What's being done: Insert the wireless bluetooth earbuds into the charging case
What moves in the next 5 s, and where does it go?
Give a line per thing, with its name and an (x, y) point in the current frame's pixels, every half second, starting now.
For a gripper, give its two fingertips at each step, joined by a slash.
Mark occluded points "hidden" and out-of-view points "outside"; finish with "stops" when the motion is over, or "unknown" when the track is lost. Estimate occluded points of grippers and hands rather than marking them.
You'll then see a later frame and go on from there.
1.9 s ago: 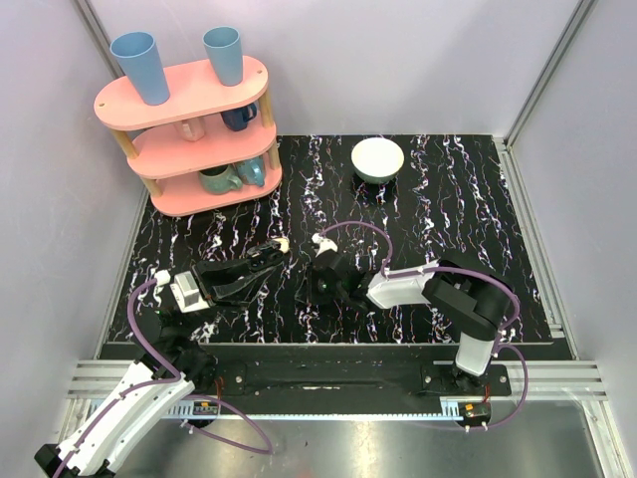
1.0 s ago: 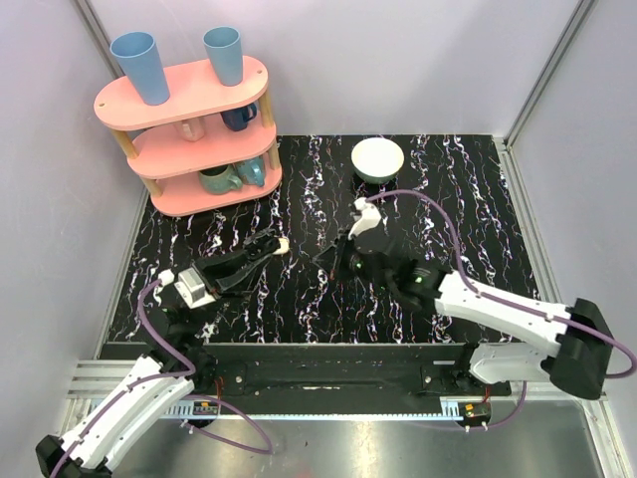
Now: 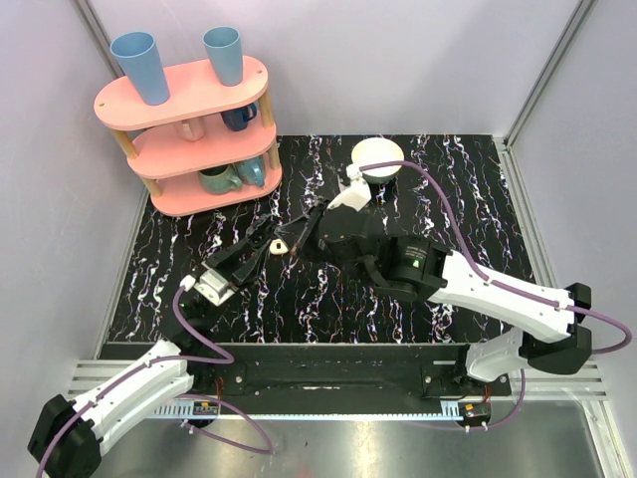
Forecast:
black charging case: (262, 229) (260, 228) (259, 231) (259, 237) (259, 239) (259, 239) (257, 234) (259, 235) (266, 240) (274, 248) (279, 255)
left gripper: (256, 231)/(271, 240) (254, 230)/(269, 240) (253, 232)/(268, 243) (252, 236)/(268, 248) (252, 239)/(267, 250) (252, 239)/(267, 250) (250, 236)/(265, 247) (252, 235)/(268, 245) (261, 240)/(274, 251) (270, 246)/(281, 259) (276, 251)/(285, 265)
right gripper: (277, 230)/(279, 234) (271, 227)/(273, 231) (264, 228)/(266, 232) (259, 232)/(261, 236) (255, 234)/(257, 238) (254, 234)/(256, 238) (252, 231)/(255, 236) (261, 229)/(268, 237) (267, 220)/(284, 239) (267, 217)/(295, 243) (266, 224)/(295, 247)

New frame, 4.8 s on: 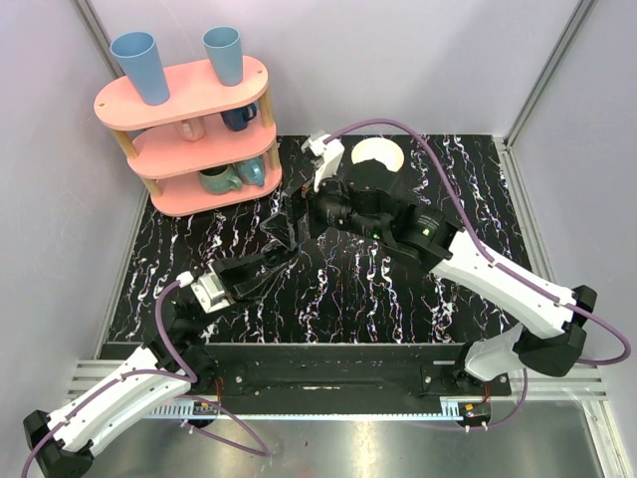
black charging case: (279, 255) (281, 254) (278, 251) (277, 242) (304, 235) (318, 247) (320, 263) (320, 266) (315, 263) stops
left gripper: (276, 251)/(285, 265) (278, 251)/(287, 265) (275, 248)/(284, 262) (275, 240)/(283, 253) (305, 232)/(308, 243) (319, 244)/(321, 255) (323, 259)/(323, 269) (324, 261)/(322, 272) (322, 258)/(319, 270) (319, 255)/(313, 269) (309, 247)/(301, 266)
right gripper: (261, 225)/(293, 248) (278, 222)/(299, 245) (277, 223)/(296, 246) (304, 210)/(311, 235) (345, 205)/(350, 237) (352, 210)/(359, 243) (347, 219)/(355, 250) (344, 224)/(353, 254) (344, 226)/(353, 255) (344, 226)/(353, 255) (355, 221)/(362, 249)

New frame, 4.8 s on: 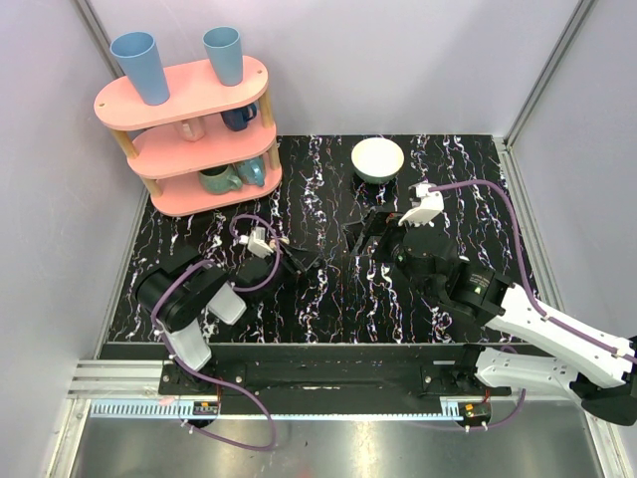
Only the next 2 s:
left gripper: (317, 253)/(310, 269) (299, 240)/(291, 262) (281, 228)/(273, 256) (272, 222)/(266, 254) (267, 225)/(259, 257)
right gripper: (344, 226)/(353, 255) (368, 215)/(373, 242) (396, 203)/(394, 229) (429, 201)/(423, 228) (442, 215)/(437, 240)

